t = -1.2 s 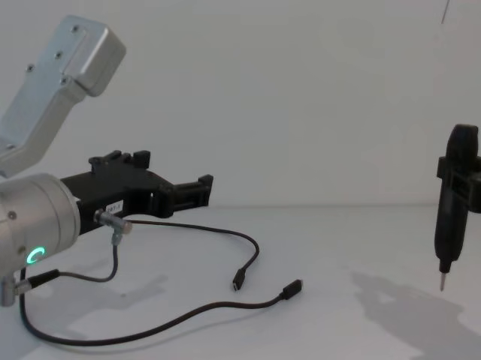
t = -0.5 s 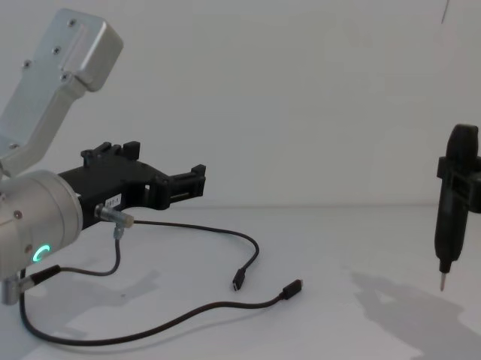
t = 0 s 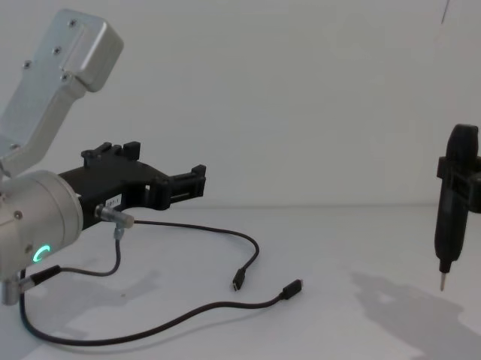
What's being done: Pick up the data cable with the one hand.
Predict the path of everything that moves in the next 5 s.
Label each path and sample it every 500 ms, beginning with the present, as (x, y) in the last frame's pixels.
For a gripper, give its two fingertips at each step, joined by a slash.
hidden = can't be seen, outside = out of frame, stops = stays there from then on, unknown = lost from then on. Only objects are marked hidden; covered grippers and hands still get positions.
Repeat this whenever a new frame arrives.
left gripper: (133, 151)/(199, 175) (133, 151)/(199, 175) (130, 149)/(196, 173) (113, 151)/(178, 177) (79, 163)/(141, 193) (45, 175)/(104, 210) (82, 207)/(139, 245) (120, 239)/(173, 281) (157, 271)/(207, 317) (183, 289)/(224, 325) (205, 300)/(226, 316)

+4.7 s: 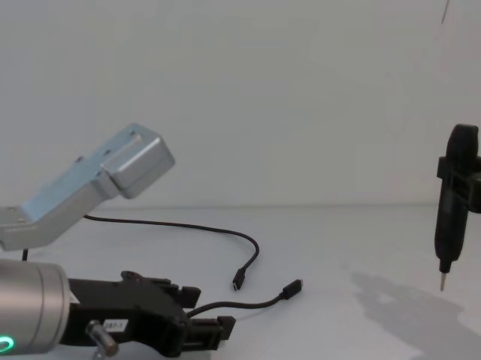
black data cable: (143, 279) (143, 277) (141, 263) (139, 250) (137, 245) (135, 241) (132, 237) stops
black test pen: (455, 200) (455, 200) (455, 200) (455, 200) (444, 193) (434, 187) (423, 180) (357, 135) (332, 106) (310, 99) (291, 98)
left gripper: (193, 297)/(228, 327) (213, 301)/(225, 309) (212, 264)/(222, 271) (211, 227)/(219, 232) (203, 219)/(210, 224) (195, 211)/(201, 216) (187, 202)/(192, 208) stops
right gripper: (443, 168)/(469, 164) (443, 168)/(469, 164) (443, 168)/(469, 164) (443, 168)/(469, 164) (433, 162)/(459, 158) (423, 156)/(448, 152) (413, 150)/(438, 147) (348, 106)/(372, 104) (324, 78)/(346, 77) (303, 71)/(325, 70) (284, 69)/(307, 69)

